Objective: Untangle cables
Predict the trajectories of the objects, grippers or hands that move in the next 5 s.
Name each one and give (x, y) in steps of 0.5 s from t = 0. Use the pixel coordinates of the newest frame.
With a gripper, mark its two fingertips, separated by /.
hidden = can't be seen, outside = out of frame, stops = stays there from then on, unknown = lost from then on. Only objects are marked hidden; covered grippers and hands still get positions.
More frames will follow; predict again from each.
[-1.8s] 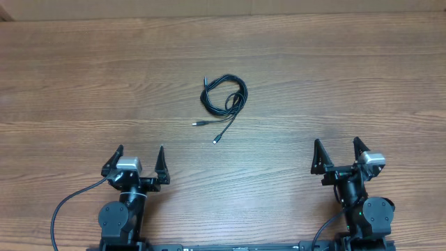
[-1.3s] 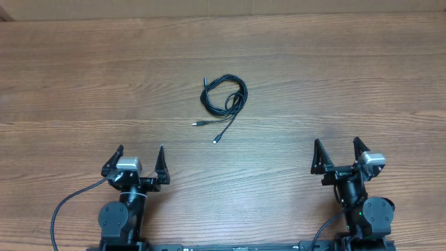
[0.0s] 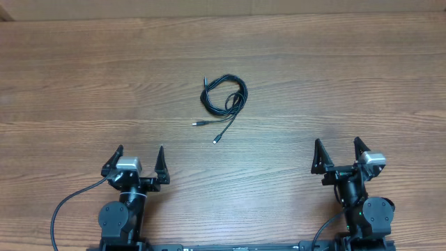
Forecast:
coiled black cable bundle: (224, 100) (224, 100) (224, 100) (224, 100) (224, 100) (224, 100) (224, 100) (224, 100) (224, 100) (223, 102) (221, 112)
robot's left gripper: (124, 147)/(161, 147) (128, 146)/(164, 148) (118, 149)/(161, 157) (143, 126)/(180, 142) (170, 130)/(197, 126) (188, 127)/(189, 127) (188, 119)/(194, 117) (196, 109)/(203, 106) (198, 99)/(208, 95) (200, 104)/(206, 102) (201, 107)/(202, 107)
robot's right gripper: (319, 141)/(354, 139) (316, 142)/(351, 139) (328, 144)/(365, 138) (330, 127)/(368, 126) (285, 116)/(310, 124) (280, 123)/(285, 126) (278, 115)/(296, 124) (277, 106)/(301, 115) stops

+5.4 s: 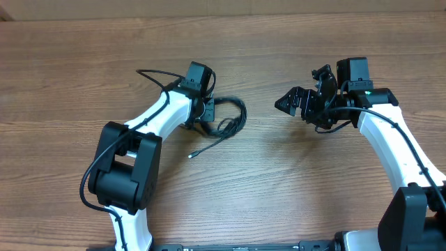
coiled black cable bundle: (221, 121) (221, 123) (221, 123) (221, 123) (221, 123) (221, 123) (221, 123) (221, 123) (221, 124) (219, 126) (213, 129)
robot's left gripper: (200, 114)/(203, 114) (194, 118)/(207, 118) (198, 135)/(209, 132) (219, 135)/(226, 133) (223, 132)/(231, 132) (223, 129)/(227, 130) (220, 128)/(225, 129) (219, 130)/(226, 132) (218, 130)/(227, 133) (221, 134)/(221, 134) (218, 130)/(218, 130)

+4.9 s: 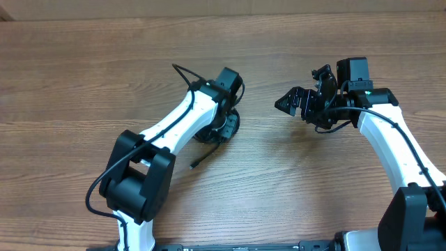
coiled black cable bundle: (215, 128) (208, 132) (208, 134) (208, 137) (208, 142) (207, 147) stops
robot's left gripper: (218, 133)/(218, 133) (214, 138)/(214, 138) (214, 138)/(214, 139) (218, 138)/(218, 138) (215, 146)/(215, 146) (200, 163)/(204, 164) (203, 157)/(208, 159) (207, 161)/(207, 161) (186, 180)/(189, 181) (193, 169)/(193, 169) (203, 152)/(203, 152)

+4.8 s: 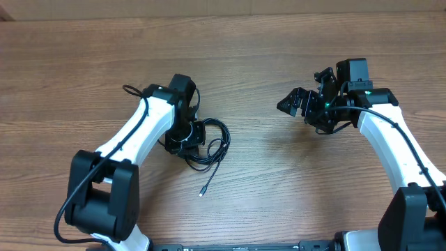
robot's left gripper: (198, 153)/(198, 153) (209, 161)/(209, 161) (206, 155)/(206, 155) (211, 164)/(211, 164) (208, 182)/(208, 182) (213, 170)/(213, 170) (217, 151)/(218, 151) (220, 156)/(221, 156) (232, 163)/(233, 163) (226, 161)/(226, 161) (227, 160)/(227, 160)

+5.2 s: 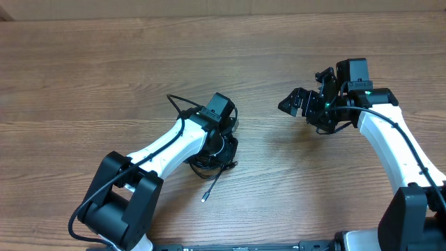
coiled black cable bundle: (210, 153) (209, 152) (206, 151) (203, 150) (200, 149) stops
robot's left gripper: (227, 158)/(227, 158) (219, 156)/(219, 156) (203, 138)/(203, 138) (223, 152)/(223, 152) (217, 149)/(218, 149) (211, 161)/(211, 161) (220, 153)/(220, 153) (216, 163)/(216, 163) (203, 185)/(204, 185) (174, 186)/(175, 187) (167, 163)/(173, 161)

